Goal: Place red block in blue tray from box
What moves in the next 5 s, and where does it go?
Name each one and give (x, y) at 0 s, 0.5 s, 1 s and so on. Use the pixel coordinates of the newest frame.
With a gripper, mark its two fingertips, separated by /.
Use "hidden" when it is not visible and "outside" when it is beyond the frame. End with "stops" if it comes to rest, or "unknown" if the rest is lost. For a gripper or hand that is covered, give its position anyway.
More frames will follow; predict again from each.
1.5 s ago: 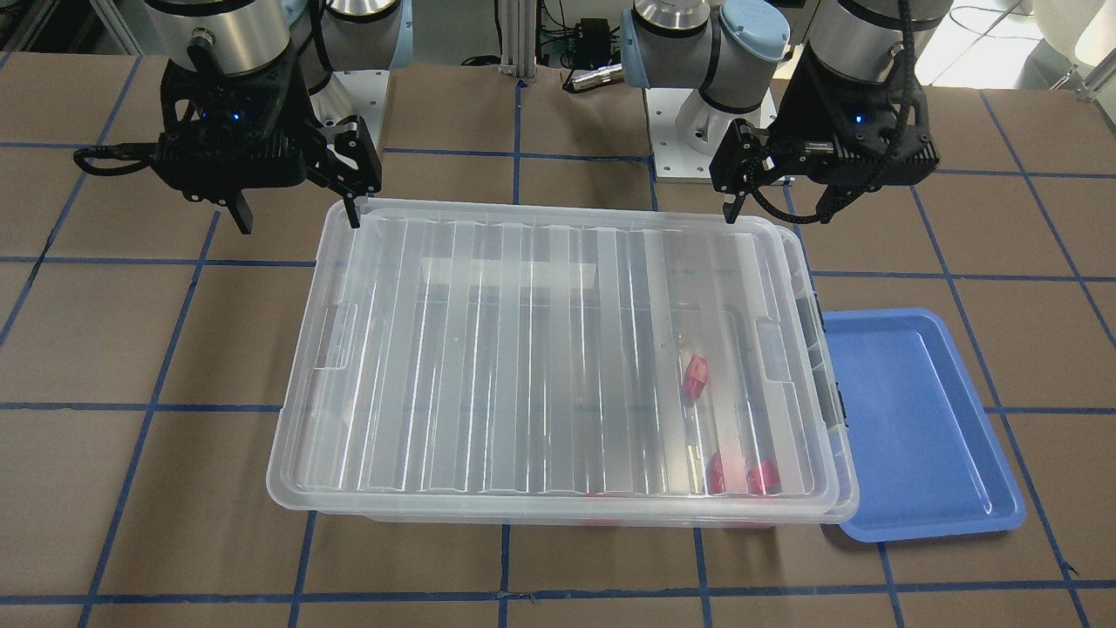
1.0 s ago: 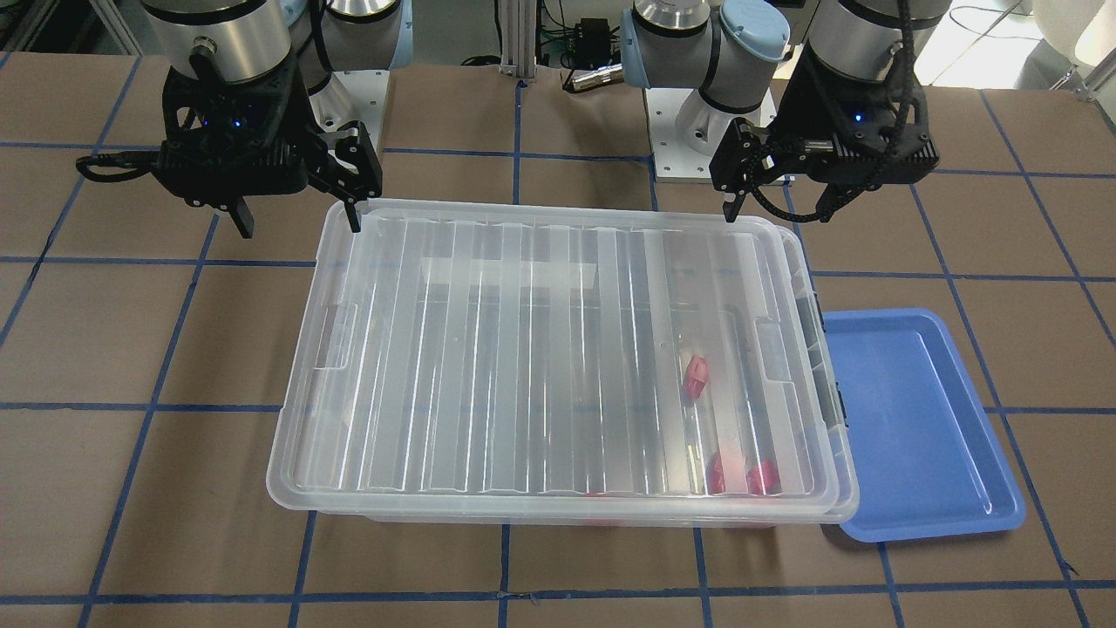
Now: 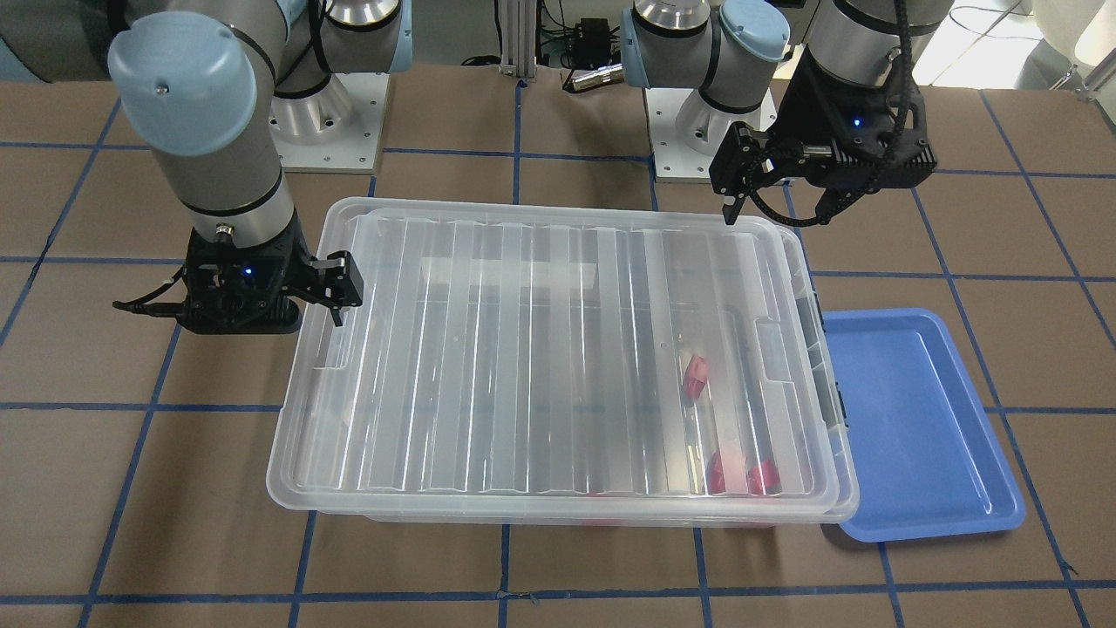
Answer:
clear plastic box lid: (560, 356) (548, 355) (537, 355) (525, 354) (460, 352) (394, 351) (387, 350) (380, 349) stops
robot's left gripper: (815, 221)/(730, 221) (814, 219)/(730, 219) (814, 218)/(730, 218) (815, 218)/(730, 219) (815, 218)/(730, 219) (814, 219)/(730, 219) (814, 219)/(730, 219) (812, 227)/(728, 227) (782, 276)/(707, 277) (750, 311)/(684, 314) (731, 332)/(670, 339)
robot's right gripper: (339, 315)/(254, 316) (304, 333)/(220, 330) (325, 338)/(243, 338) (286, 343)/(200, 337) (217, 342)/(128, 329) (150, 335)/(58, 319) (133, 335)/(39, 319) (208, 328)/(112, 323) (289, 257)/(191, 256) (298, 242)/(202, 240) (294, 243)/(197, 240)

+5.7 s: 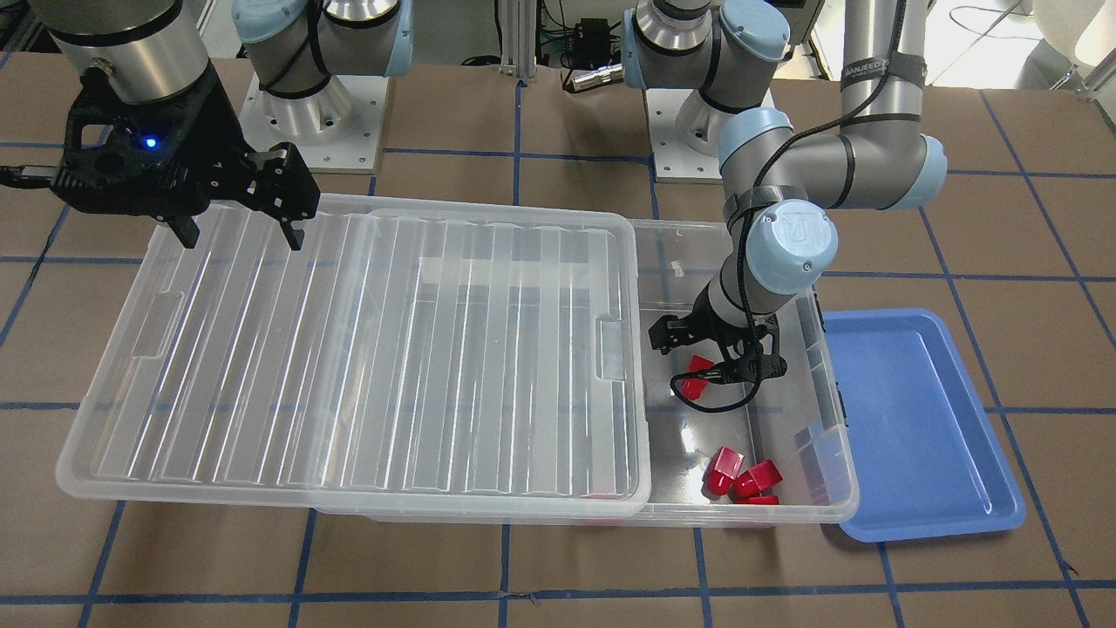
clear plastic box lid: (377, 349) (377, 349) (377, 349) (377, 349) (377, 349) (377, 349) (377, 349) (377, 349) (377, 349) (429, 352) (482, 354)
red block: (696, 377) (696, 377) (701, 373) (710, 368) (718, 362) (780, 340) (848, 334) (878, 358) (908, 382) (904, 387) (899, 392)
robot's left gripper: (722, 340)/(665, 348) (721, 355)/(663, 354) (719, 363)/(662, 359) (709, 370)/(679, 369) (713, 362)/(691, 363) (760, 316)/(734, 317) (894, 312)/(867, 314) (922, 346)/(898, 346) (907, 367)/(886, 368) (904, 380)/(883, 381) (950, 370)/(890, 372)
robot's right gripper: (294, 243)/(198, 240) (295, 243)/(198, 240) (296, 243)/(199, 240) (295, 242)/(199, 239) (291, 243)/(194, 239) (217, 255)/(119, 247) (74, 267)/outside (74, 301)/outside (109, 306)/(28, 305) (156, 319)/(77, 319) (224, 340)/(147, 343)

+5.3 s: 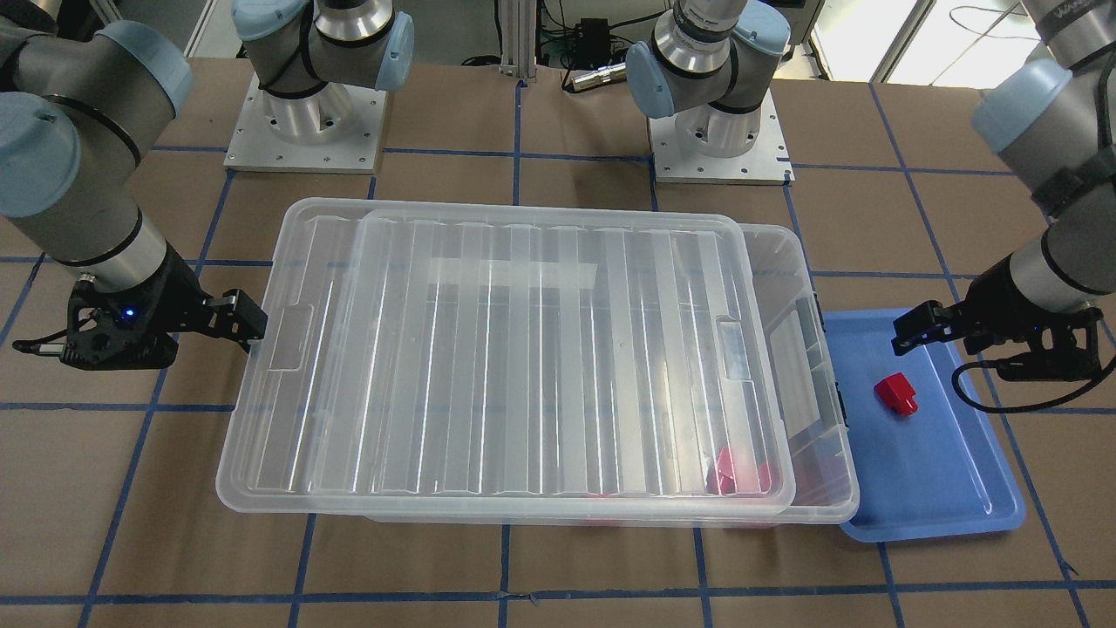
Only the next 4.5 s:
clear plastic box lid: (509, 356) (524, 356) (539, 356) stops
robot's left gripper: (960, 351)/(895, 352) (881, 287)/(802, 290) (813, 246)/(730, 246) stops
robot's right gripper: (250, 348)/(174, 350) (285, 360)/(210, 360) (278, 357)/(198, 358) (287, 270)/(194, 267) (325, 222)/(229, 213) stops

